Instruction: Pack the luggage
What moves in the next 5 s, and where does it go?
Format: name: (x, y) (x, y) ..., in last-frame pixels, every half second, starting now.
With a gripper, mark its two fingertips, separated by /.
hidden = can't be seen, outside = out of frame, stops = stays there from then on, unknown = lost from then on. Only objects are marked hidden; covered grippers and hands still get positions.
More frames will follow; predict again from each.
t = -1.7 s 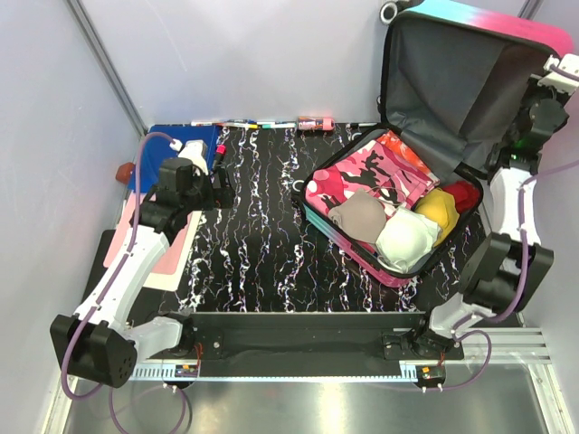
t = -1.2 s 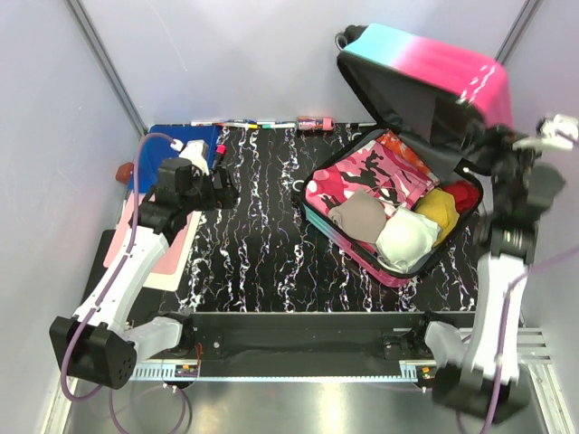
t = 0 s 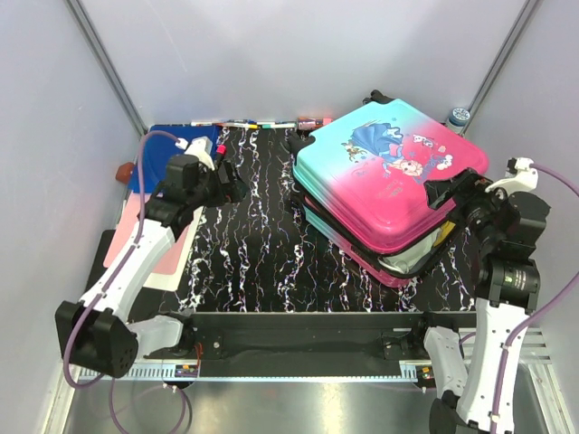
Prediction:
pink and turquoise suitcase: (389, 187) (389, 187) (389, 187) (388, 187) (386, 187) (384, 187) (382, 187) (380, 187) (378, 187) stops
robot's left gripper: (219, 192)/(248, 188) (250, 152)/(275, 140) (268, 140)/(290, 123) (286, 150)/(305, 135) (296, 146)/(306, 135) (298, 152)/(307, 141) (299, 154)/(308, 143) (299, 154)/(308, 143) (299, 154)/(308, 143) (300, 159)/(309, 147) (302, 164)/(310, 152)
robot's right gripper: (428, 182)/(455, 193) (421, 195)/(445, 207) (420, 194)/(445, 206) (419, 194)/(444, 206) (420, 194)/(445, 206) (422, 196)/(447, 211) (427, 210)/(451, 229) (419, 209)/(441, 226) (422, 201)/(443, 220) (431, 194)/(452, 213) (437, 193)/(460, 213)

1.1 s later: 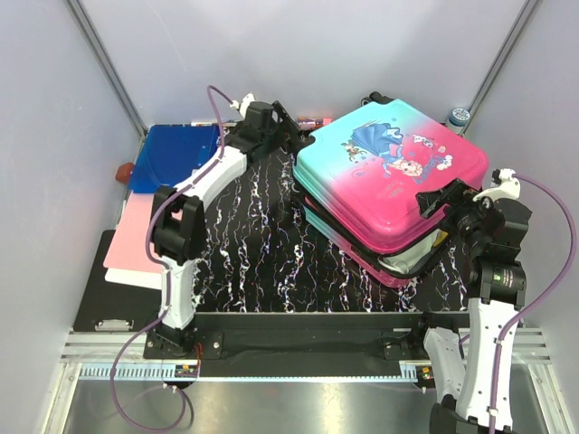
pink and turquoise suitcase: (389, 187) (387, 187) (385, 187) (383, 187) (382, 187) (380, 187) (378, 187) (376, 187) (374, 186) stops
robot's left gripper: (275, 144)/(297, 127) (296, 145)/(306, 135) (297, 146)/(306, 135) (299, 154)/(307, 143) (299, 154)/(308, 143) (299, 154)/(308, 143) (299, 155)/(308, 143) (301, 158)/(309, 146) (306, 168)/(316, 156) (311, 165)/(320, 154) (302, 165)/(310, 154)
robot's right gripper: (419, 194)/(445, 206) (419, 194)/(445, 206) (420, 194)/(446, 206) (420, 201)/(443, 218) (423, 214)/(447, 233) (420, 206)/(442, 224) (423, 199)/(444, 218) (433, 193)/(454, 213) (438, 179)/(462, 197) (439, 178)/(465, 195) (439, 211)/(462, 234)

